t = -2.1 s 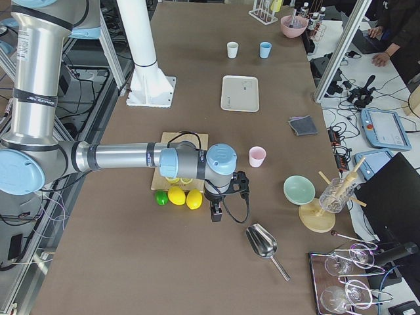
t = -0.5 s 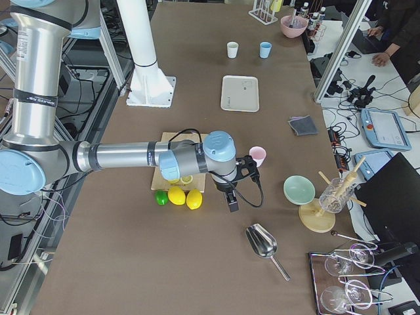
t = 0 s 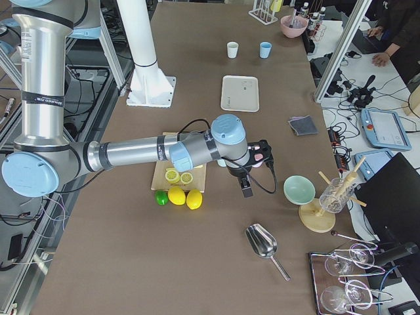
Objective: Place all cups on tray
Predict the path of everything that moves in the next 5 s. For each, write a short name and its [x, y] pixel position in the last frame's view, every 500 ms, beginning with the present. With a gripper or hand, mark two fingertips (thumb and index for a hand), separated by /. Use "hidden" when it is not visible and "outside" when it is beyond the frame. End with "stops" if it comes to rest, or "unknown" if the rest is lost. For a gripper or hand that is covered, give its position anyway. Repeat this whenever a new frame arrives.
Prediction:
cream cup: [232, 50] [232, 50] [232, 50] [232, 50] [233, 50] [235, 51] [239, 56] [236, 64] [233, 72] [230, 79] [230, 79]
robot's left gripper: outside outside [238, 19]/[235, 22] [236, 37]/[233, 41] [234, 44]/[232, 47] [235, 47]/[234, 47] [239, 56]/[239, 56] [234, 71]/[234, 71] [232, 72]/[231, 74] [241, 39]/[238, 44] [240, 21]/[236, 27]
robot's right gripper: [242, 173]/[248, 194] [250, 154]/[253, 175] [251, 140]/[252, 158] [251, 140]/[251, 157] [251, 140]/[251, 157] [250, 140]/[251, 157] [250, 142]/[250, 159] [253, 145]/[253, 162] [253, 146]/[254, 163] [256, 148]/[258, 164] [255, 154]/[257, 169]

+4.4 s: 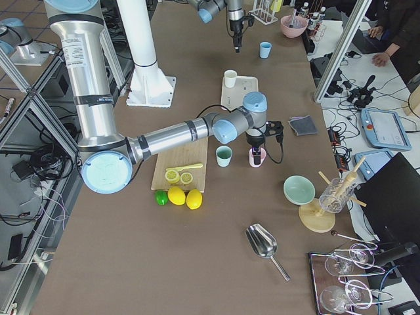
pink cup: [257, 157] [257, 157] [257, 157] [259, 153] [261, 146] [261, 123] [259, 104] [255, 101] [250, 98] hidden hidden
robot's left gripper: [239, 49]/[237, 54] [240, 22]/[236, 28] [240, 21]/[236, 27] [240, 20]/[236, 27] [240, 20]/[236, 27] [240, 21]/[236, 27] [241, 21]/[237, 27] [241, 21]/[237, 28] [244, 21]/[240, 28] [260, 23]/[257, 30] [268, 32]/[266, 40]
robot's right gripper: [255, 147]/[257, 164] [255, 153]/[257, 168] [255, 159]/[257, 171] [255, 160]/[255, 165] [261, 151]/[261, 152] [264, 122]/[264, 122] [253, 100]/[252, 100] [248, 97]/[247, 99] [257, 87]/[253, 95] [260, 92]/[258, 106] [250, 111]/[250, 127]

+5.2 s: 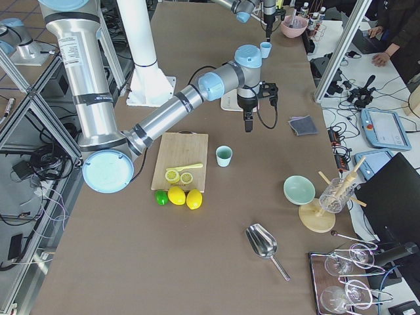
blue cup: [265, 50] [265, 50] [262, 55] [257, 62] [252, 70] [248, 76] stops
green cup: [224, 156] [224, 156] [224, 156] [224, 156] [224, 156] [224, 156] [224, 156] [224, 156] [224, 156] [226, 149] [230, 135]
hand on the left: [371, 37]/[367, 33] [371, 37]/[367, 33] [371, 37]/[367, 33] [371, 37]/[367, 33] [371, 37]/[367, 33] [368, 34]/[363, 31] [364, 31]/[359, 29] stops
robot's left gripper: [269, 34]/[267, 42] [266, 40]/[263, 47] [265, 45]/[264, 47] [267, 45]/[267, 45] [254, 63]/[253, 63] [248, 72]/[248, 72] [248, 71]/[247, 73] [258, 33]/[255, 40] [257, 21]/[253, 28] stops
robot's right gripper: [247, 115]/[248, 132] [245, 117]/[247, 134] [245, 118]/[247, 135] [238, 130]/[241, 148] [226, 151]/[229, 170] [224, 156]/[227, 174] [225, 157]/[228, 175] [227, 147]/[227, 165] [224, 150]/[224, 166] [223, 156]/[223, 168] [224, 156]/[224, 159]

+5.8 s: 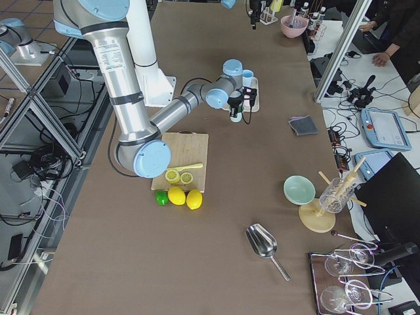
green cup: [236, 113] [233, 96] stops
hand on the left: [365, 31]/[360, 29] [366, 31]/[360, 29] [372, 36]/[368, 33] stops
robot's left gripper: [257, 22]/[253, 29] [257, 22]/[253, 29] [257, 22]/[253, 29] [256, 20]/[252, 27] [250, 5]/[246, 11] outside/[232, 4] outside/[226, 4] outside/[223, 2] stops
robot's right gripper: [235, 116]/[235, 117] [231, 98]/[231, 99] [232, 95]/[231, 97] [244, 88]/[241, 99] [261, 116]/[262, 131] [239, 174]/[243, 194] [204, 208]/[204, 231] stops

